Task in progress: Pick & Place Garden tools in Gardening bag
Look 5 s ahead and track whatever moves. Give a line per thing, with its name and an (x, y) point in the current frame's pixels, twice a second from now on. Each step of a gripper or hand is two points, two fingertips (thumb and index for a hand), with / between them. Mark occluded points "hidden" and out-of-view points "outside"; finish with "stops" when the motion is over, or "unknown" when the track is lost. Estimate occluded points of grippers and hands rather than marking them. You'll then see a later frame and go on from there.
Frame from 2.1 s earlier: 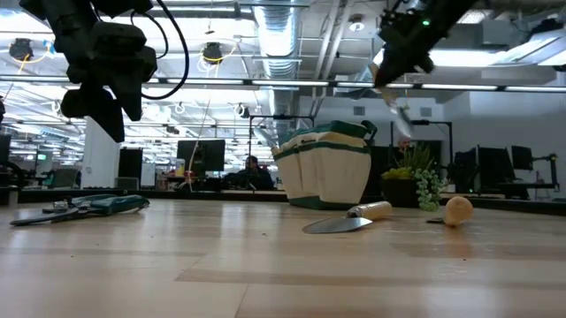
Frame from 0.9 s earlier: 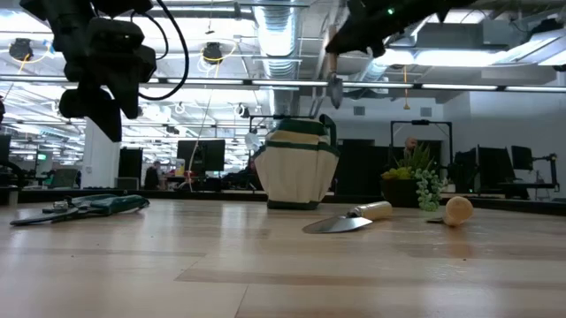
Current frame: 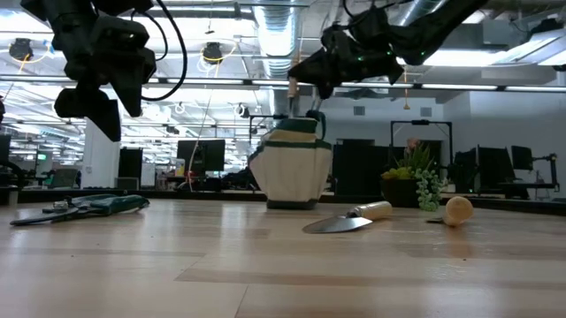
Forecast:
small wooden-handled spade: (294, 90) (309, 94) (323, 98) (314, 102) (315, 111) (316, 123) (317, 139) (324, 148) stops
robot's left gripper: (121, 139)/(139, 117) (122, 139)/(142, 116) (128, 139)/(145, 118) (131, 140)/(153, 120) (132, 139)/(160, 118) (134, 139)/(162, 118) (136, 138)/(163, 117) (138, 138)/(166, 116) (141, 137)/(168, 117) (142, 137)/(169, 116) (146, 135)/(170, 114)
robot's right gripper: (288, 72)/(288, 74) (314, 53)/(314, 55) (325, 81)/(324, 84) (309, 84)/(307, 86) (316, 100)/(314, 101) (312, 114)/(309, 115) (315, 121)/(309, 124) (334, 93)/(331, 100) (414, 130)/(432, 138) (414, 142)/(454, 150) (424, 200)/(482, 208)

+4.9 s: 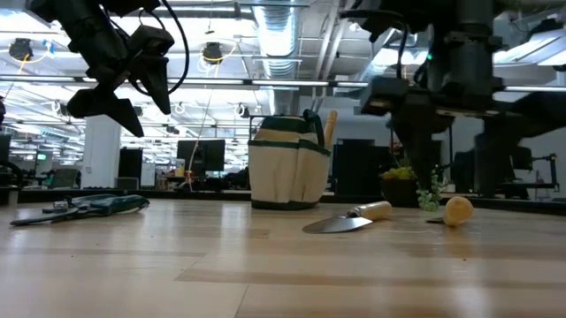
narrow wooden-handled trowel: (453, 213) (453, 213) (417, 165) (381, 118) (346, 71) (316, 96) (305, 115) (303, 121) (301, 124) (301, 127) (301, 130)
robot's left gripper: (145, 136)/(169, 114) (147, 135)/(171, 113) (148, 135)/(172, 114) (151, 133)/(175, 113) (157, 131)/(180, 110) (161, 128)/(185, 108) (164, 126)/(188, 106) (167, 124)/(191, 105) (169, 122)/(193, 102) stops
robot's right gripper: (425, 187)/(481, 195) (430, 227)/(472, 229) (431, 221)/(440, 221) (386, 117)/(391, 118) (337, 62)/(339, 64) (309, 94)/(309, 96) (299, 109)/(299, 111) (297, 115)/(297, 117) (297, 123)/(297, 125) (298, 122)/(296, 128) (298, 115)/(297, 122)

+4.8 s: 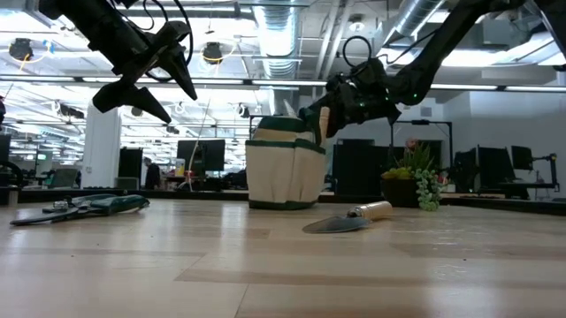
narrow wooden-handled trowel: (301, 130) hidden hidden hidden hidden hidden hidden hidden hidden (324, 46) (338, 61)
human hand: outside outside outside outside outside (511, 55)/(366, 94) (460, 9)/(390, 48) outside outside outside outside
robot's left gripper: (173, 120)/(196, 99) (173, 120)/(196, 99) (173, 120)/(196, 99) (181, 114)/(203, 91) (182, 113)/(204, 90) (183, 112)/(205, 88) stops
robot's right gripper: (299, 113)/(297, 121) (297, 120)/(296, 127) (305, 106)/(305, 113) (285, 99)/(287, 107) (278, 114)/(277, 125) (275, 133)/(275, 144) (271, 136)/(271, 145) (277, 138)/(277, 139) (280, 116)/(280, 116) (303, 54)/(303, 54) outside

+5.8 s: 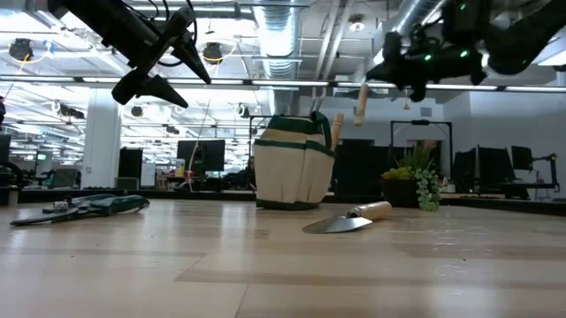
narrow wooden-handled trowel: (365, 90) (339, 113) (322, 122) (314, 129) (308, 132) (307, 137) (305, 140) stops
robot's right gripper: (367, 75)/(367, 75) (329, 88)/(329, 88) (318, 105)/(318, 105) (313, 115)/(313, 115) (311, 115)/(311, 115) (309, 121)/(309, 121) (308, 125)/(308, 125) (307, 110)/(310, 110) (316, 70)/(321, 73) (291, 90)/(291, 90) (295, 109)/(295, 109)

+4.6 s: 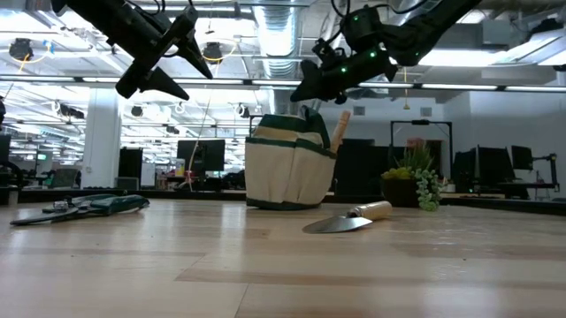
large wooden-handled trowel: (348, 218) (348, 218) (348, 218) (348, 218) (348, 218) (348, 218) (348, 218) (355, 218) (387, 218) (419, 218) (423, 164)
robot's left gripper: (190, 96)/(211, 77) (190, 95)/(211, 77) (191, 93)/(212, 74) (187, 53)/(198, 26) (186, 42)/(193, 12) (186, 41)/(193, 10) (187, 39)/(193, 8) stops
robot's right gripper: (292, 97)/(292, 97) (295, 109)/(295, 109) (313, 63)/(315, 64) (372, 72)/(367, 80) (403, 162)/(379, 161) (388, 181)/(378, 179) (370, 167)/(397, 178) (371, 178)/(400, 186) (368, 210)/(400, 217) (390, 214)/(398, 216) (377, 151)/(383, 153)

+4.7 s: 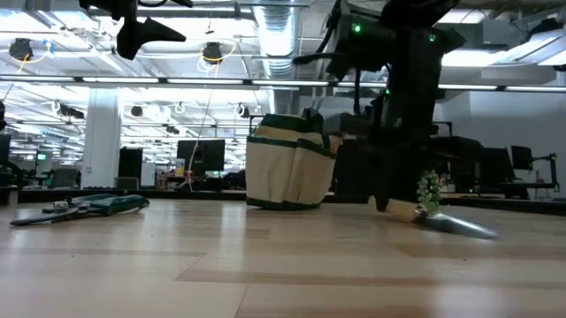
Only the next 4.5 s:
narrow wooden-handled trowel: (307, 142) (307, 142) (307, 142) (305, 142) (303, 142) (297, 143) (287, 143) stops
large wooden-handled trowel: (432, 218) (417, 127) (378, 87) (353, 90) (327, 93) (313, 100) (305, 111) (307, 120) (311, 128) (315, 137)
robot's right gripper: (386, 208)/(394, 209) (377, 113)/(382, 116) (353, 64)/(356, 65) (338, 35)/(340, 38) (318, 54)/(321, 57) (312, 66)/(315, 68) (302, 79)/(304, 81) (294, 97)/(296, 99) (290, 109)/(298, 115) (297, 78)/(307, 88)

